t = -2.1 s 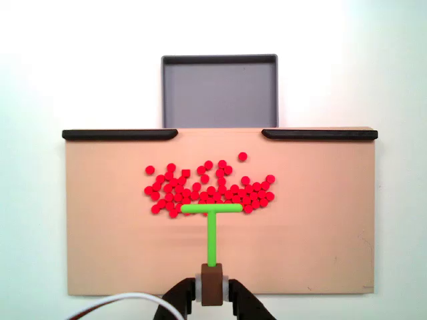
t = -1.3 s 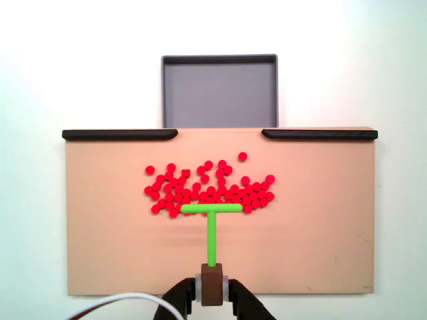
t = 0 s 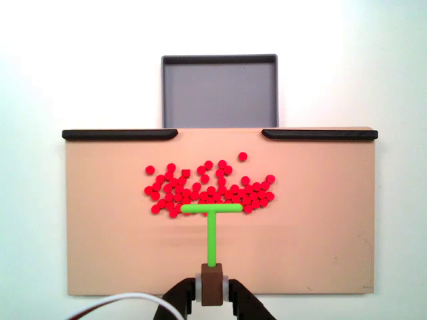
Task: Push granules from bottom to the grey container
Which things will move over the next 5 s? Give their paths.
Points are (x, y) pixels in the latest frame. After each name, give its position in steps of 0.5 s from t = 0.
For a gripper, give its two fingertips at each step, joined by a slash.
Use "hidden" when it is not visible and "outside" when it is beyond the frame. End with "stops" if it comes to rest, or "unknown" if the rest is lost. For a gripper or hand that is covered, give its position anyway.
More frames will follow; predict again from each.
green T-shaped pusher with brown handle: (211, 253) (211, 253) (210, 253) (209, 254) (207, 254) (206, 259) (206, 266) (205, 273) (209, 277) (212, 267) (214, 267)
black robot gripper: (195, 279)/(230, 279) (195, 279)/(230, 279) (194, 279)/(230, 279) (192, 279)/(227, 280) (191, 280)/(226, 279) (190, 284)/(224, 284) (190, 290)/(222, 291) (189, 295)/(219, 297) (194, 297)/(223, 299) (197, 287)/(226, 289) (199, 287)/(228, 289)

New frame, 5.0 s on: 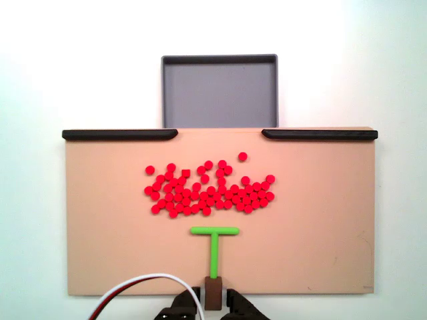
green T-shaped pusher with brown handle: (214, 267) (213, 265) (212, 261) (211, 250) (211, 237) (212, 229) (213, 222) (213, 226) (212, 253) (212, 275) (214, 274)
pile of red granules: (207, 191) (207, 191) (207, 191) (207, 191) (207, 187) (207, 184) (207, 180) stops
black robot gripper: (199, 287)/(228, 289) (199, 285)/(227, 286) (198, 281)/(226, 283) (197, 269)/(225, 271) (197, 255)/(225, 257) (198, 247)/(226, 249) (199, 240)/(227, 241) (199, 245)/(228, 247) (197, 275)/(228, 277) (196, 299)/(229, 299) (198, 298)/(230, 299)

